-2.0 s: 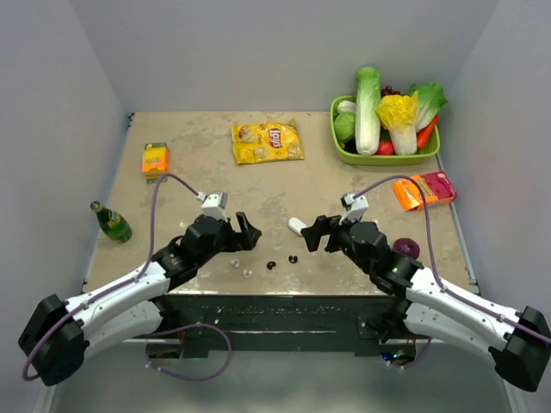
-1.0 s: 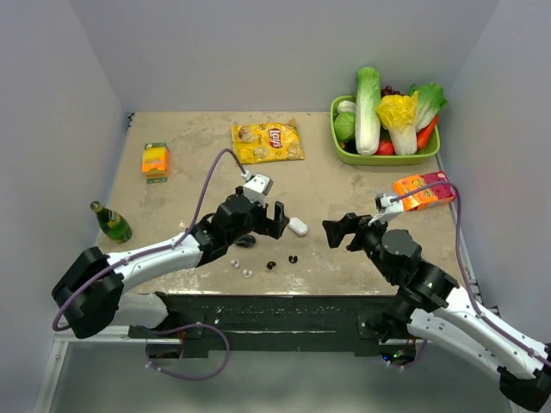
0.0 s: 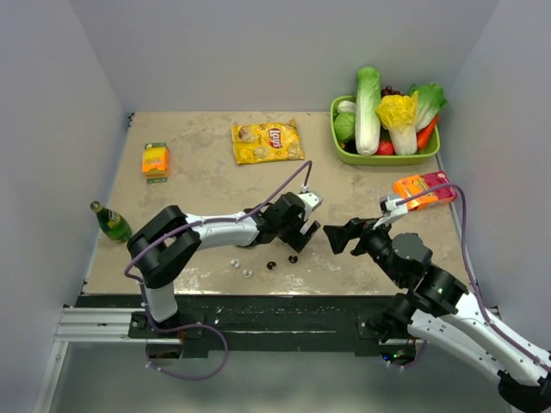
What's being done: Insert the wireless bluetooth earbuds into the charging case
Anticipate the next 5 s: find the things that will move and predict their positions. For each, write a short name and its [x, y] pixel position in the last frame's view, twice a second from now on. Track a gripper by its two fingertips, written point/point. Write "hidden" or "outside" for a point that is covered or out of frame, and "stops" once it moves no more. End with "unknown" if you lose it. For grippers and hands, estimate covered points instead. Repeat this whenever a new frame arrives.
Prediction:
white charging case: [298, 226] [298, 226] hidden hidden hidden hidden hidden [269, 244] [271, 245] [274, 241] [275, 236]
robot's left gripper: [284, 222]/[305, 241] [288, 219]/[309, 237] [288, 219]/[309, 236] [287, 219]/[307, 234] [285, 218]/[306, 233] [288, 220]/[305, 232] [280, 212]/[298, 224] [265, 229]/[279, 248] [267, 233]/[279, 254] [273, 229]/[285, 252] [272, 225]/[286, 247]
robot's right gripper: [324, 226]/[351, 219] [329, 225]/[355, 218] [329, 225]/[355, 218] [329, 225]/[355, 218] [329, 225]/[356, 218] [329, 225]/[356, 218] [329, 216]/[356, 211] [311, 213]/[339, 203] [289, 232]/[311, 218] [276, 240]/[296, 227] [271, 241]/[291, 228]

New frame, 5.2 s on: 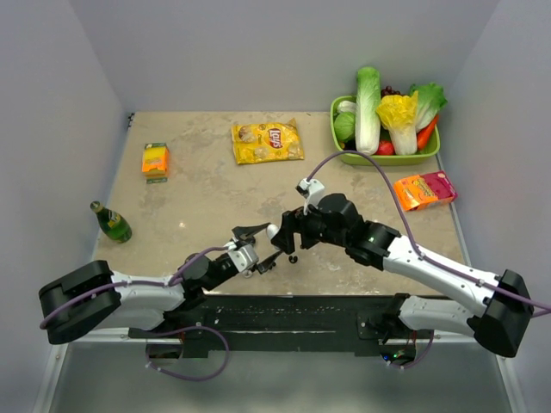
white charging case: [275, 235] [275, 235] [275, 235] [274, 235] [273, 235] [274, 235] [275, 235] [277, 235] [280, 239] [283, 248] [283, 254]
robot's left gripper: [272, 224]/[286, 247] [271, 224]/[285, 247] [269, 224]/[284, 246] [268, 223]/[283, 245] [268, 224]/[283, 246] [269, 225]/[284, 247] [269, 224]/[284, 246] [267, 219]/[288, 246] [263, 220]/[286, 244] [278, 243]/[289, 270] [285, 249]/[291, 270]
robot's right gripper: [273, 240]/[293, 229] [275, 238]/[295, 227] [279, 231]/[301, 221] [279, 229]/[298, 219] [276, 233]/[291, 225] [274, 233]/[284, 227] [277, 230]/[280, 228] [280, 228]/[283, 225] [288, 222]/[290, 220] [284, 230]/[286, 227] [285, 246]/[287, 243]

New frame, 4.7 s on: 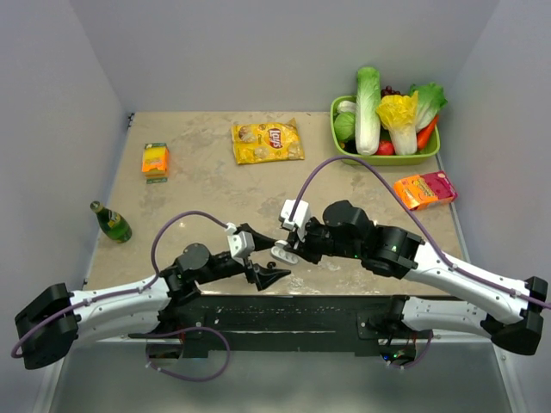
white charging case: [284, 253] [283, 254] [282, 256] [282, 256] [281, 256] [268, 248] [246, 236] [229, 229] [223, 228] stops
robot's left gripper: [282, 244]/[290, 270] [284, 246]/[290, 265] [286, 249]/[289, 267] [287, 256]/[289, 266] [286, 257]/[288, 266] [271, 248]/[274, 256] [241, 230]/[246, 236] [232, 230]/[239, 234] [226, 230]/[233, 232] stops
robot's right gripper: [285, 245]/[286, 242] [285, 247]/[287, 243] [283, 249]/[285, 245] [280, 250]/[281, 246] [279, 252]/[281, 244] [279, 236]/[294, 215] [277, 273]/[286, 263] [249, 281]/[255, 269] [241, 281]/[246, 270] [239, 281]/[244, 271] [241, 276]/[246, 267]

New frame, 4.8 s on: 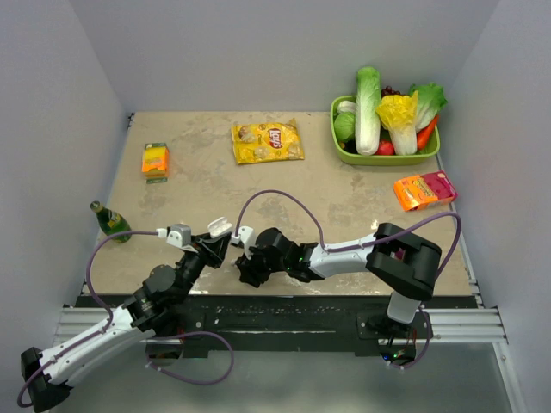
white charging case: [220, 228] [220, 228] [221, 228] [224, 229] [225, 229] [233, 228] [259, 239] [278, 253] stops
white earbud: hidden hidden hidden hidden hidden hidden [278, 253] [283, 265] [285, 263] stops
robot's left gripper: [223, 230]/[230, 232] [224, 230]/[230, 232] [225, 231]/[231, 233] [227, 231]/[234, 233] [227, 231]/[234, 233] [231, 230]/[238, 232] [264, 243]/[268, 249] [285, 256]/[285, 266] [285, 261]/[285, 270] stops
robot's right gripper: [240, 279]/[245, 270] [243, 272]/[246, 266] [245, 267]/[245, 267] [245, 268]/[247, 266] [249, 266]/[249, 266] [268, 252]/[268, 252] [279, 250]/[279, 250] [287, 267]/[287, 267] [287, 263]/[287, 263] [286, 260]/[286, 260] [284, 261]/[286, 257]

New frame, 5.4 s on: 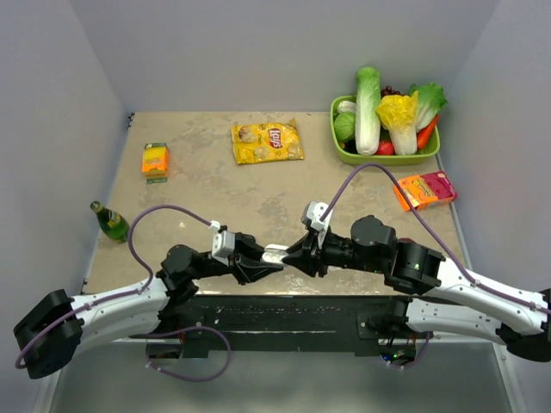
white charging case: [275, 254] [269, 251] [255, 246] [247, 244] stops
white earbud: [282, 257] [277, 255] [264, 249] [256, 246] stops
robot's left gripper: [282, 257]/[283, 266] [277, 253]/[278, 263] [256, 246]/[259, 254] stops
robot's right gripper: [283, 258]/[286, 251] [305, 232]/[318, 219] [267, 262]/[277, 251] [244, 266]/[250, 259] [233, 270]/[233, 269] [235, 265]/[235, 265] [243, 249]/[245, 247] [236, 255]/[242, 250] [230, 257]/[236, 251] [232, 257]/[237, 252] [238, 255]/[243, 250]

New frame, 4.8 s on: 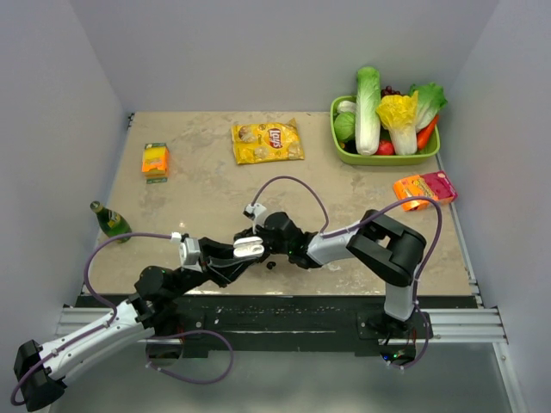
robot's right gripper: [235, 256]/[241, 251] [242, 253]/[246, 250] [255, 254]/[257, 253] [283, 235]/[286, 234] [280, 232]/[295, 226] [285, 225]/[285, 225] [290, 233]/[290, 233] [282, 224]/[283, 224] [282, 216]/[290, 213] [272, 237]/[279, 232] [269, 236]/[276, 230]

